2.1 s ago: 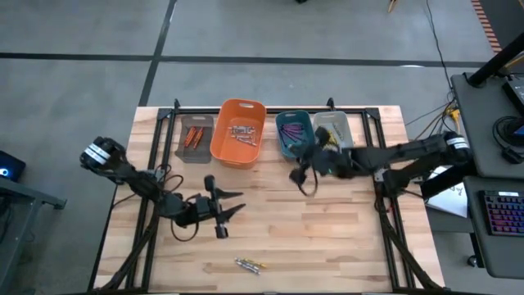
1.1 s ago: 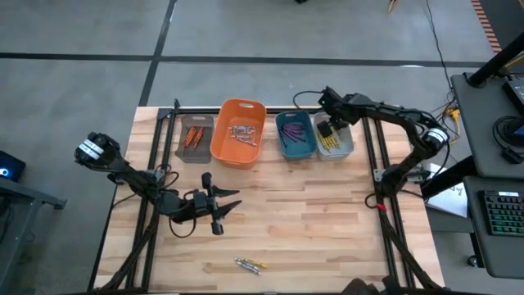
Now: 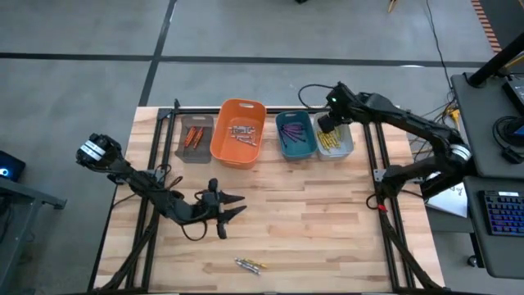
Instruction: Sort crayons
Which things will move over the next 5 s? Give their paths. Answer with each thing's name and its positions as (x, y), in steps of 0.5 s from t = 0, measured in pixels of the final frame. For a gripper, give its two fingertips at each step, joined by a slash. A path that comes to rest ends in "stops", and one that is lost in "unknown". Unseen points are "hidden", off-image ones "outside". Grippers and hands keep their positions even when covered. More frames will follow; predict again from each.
robot's left gripper: (245, 199)/(246, 206) (250, 219)/(250, 227) (239, 244)/(238, 251) (241, 263)/(240, 271) (248, 263)/(247, 270) (250, 260)/(249, 268) (246, 260)/(245, 268) (247, 258)/(246, 265) (247, 257)/(247, 265) stops
robot's right gripper: (333, 116)/(336, 114) (309, 154)/(311, 151) (295, 199)/(295, 195) (287, 209)/(288, 205) (278, 235)/(278, 231) (267, 259)/(267, 254) (260, 273)/(259, 268) (259, 269)/(259, 262) (260, 268)/(260, 260) stops

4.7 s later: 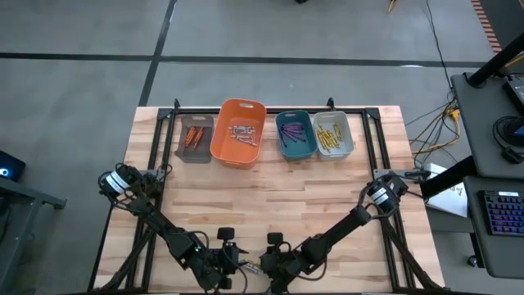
yellow crayon: (255, 263) (255, 261) (254, 259) (254, 256) (266, 235) hidden (325, 133) (333, 134) (332, 136) (329, 137) hidden
robot's left gripper: (248, 254)/(248, 261) (248, 254)/(248, 261) (248, 254)/(248, 261) (250, 250)/(250, 258) (249, 239)/(250, 247) (249, 238)/(250, 246) (250, 237)/(251, 245) (252, 231)/(253, 239) (252, 230)/(253, 238) (252, 238)/(252, 247) (243, 257)/(241, 264)
robot's right gripper: (260, 266)/(260, 258) (261, 264)/(260, 257) (260, 260)/(260, 256) (259, 256)/(259, 256) (271, 223)/(271, 223) (294, 159)/(294, 159) (328, 122)/(328, 122) (338, 125)/(338, 125) (333, 129)/(333, 129) (328, 130)/(332, 128) (318, 137)/(321, 134)

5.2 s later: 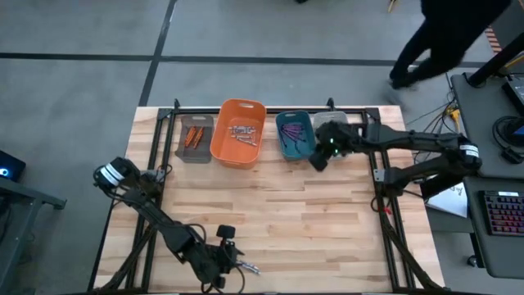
gray crayon: (248, 264) (248, 264) (248, 264) (248, 264) (248, 264) (248, 263) (248, 260) (249, 254) (249, 244) (252, 234) (250, 199)
robot's left gripper: (244, 256)/(243, 264) (246, 254)/(244, 264) (248, 254)/(247, 264) (248, 253)/(247, 264) (249, 254)/(247, 265) (248, 253)/(247, 264) (248, 251)/(247, 261) (247, 246)/(247, 253) (245, 242)/(245, 243) (248, 234)/(248, 234) (247, 199)/(247, 199)
robot's right gripper: (313, 149)/(316, 146) (297, 186)/(298, 182) (293, 210)/(293, 206) (289, 214)/(289, 209) (287, 215)/(287, 211) (287, 215)/(287, 210) (287, 215)/(287, 210) (287, 215)/(287, 211) (287, 215)/(287, 210) (287, 215)/(287, 210) (285, 211)/(285, 206)

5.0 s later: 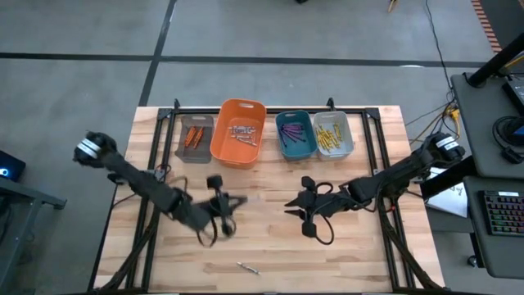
gray crayon: (250, 199) (241, 140) (239, 128) (241, 125) (244, 124) stops
robot's left gripper: (247, 199)/(247, 199) (236, 143)/(237, 144) (232, 131)/(232, 131) (233, 124)/(233, 124) (236, 128)/(236, 129) (237, 124)/(237, 127) (245, 144)/(245, 147) (243, 195)/(243, 198) (243, 236)/(242, 240) (251, 253)/(248, 263) (249, 260)/(247, 271)
robot's right gripper: (285, 211)/(285, 206) (280, 183)/(281, 179) (279, 153)/(281, 149) (281, 151)/(282, 148) (281, 152)/(283, 149) (281, 153)/(283, 149) (280, 158)/(281, 155) (282, 168)/(283, 164) (291, 183)/(292, 180) (299, 208)/(300, 205) (302, 224)/(302, 220)

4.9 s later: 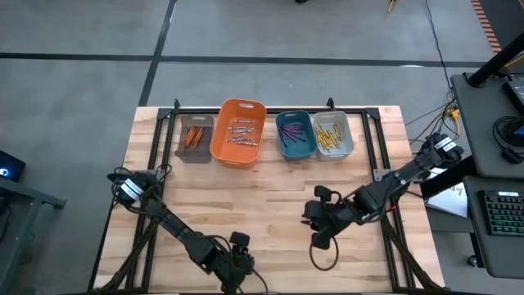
gray crayon: (248, 268) (248, 268) (249, 266) (249, 260) (247, 235) (244, 206) hidden hidden hidden (243, 147) (240, 149)
robot's left gripper: (250, 260)/(248, 271) (247, 261)/(245, 270) (247, 262)/(246, 268) (246, 261)/(246, 262) (245, 239)/(245, 239) (243, 180)/(243, 180) (236, 135)/(236, 135) (237, 131)/(237, 132) (239, 128)/(239, 130) (245, 138)/(245, 141) (234, 159)/(234, 162)
robot's right gripper: (302, 221)/(302, 217) (302, 226)/(302, 222) (302, 226)/(302, 222) (302, 227)/(302, 223) (302, 227)/(302, 223) (301, 225)/(301, 221) (296, 212)/(297, 208) (286, 193)/(287, 189) (284, 190)/(285, 186) (281, 192)/(281, 188) (279, 184)/(278, 181)

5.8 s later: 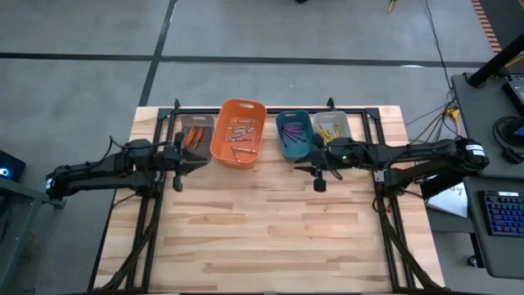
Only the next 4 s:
robot's right gripper: (294, 167)/(294, 163) (313, 160)/(313, 156) (330, 160)/(330, 156) (335, 161)/(336, 157) (329, 165)/(329, 162) (332, 152)/(333, 149) stops

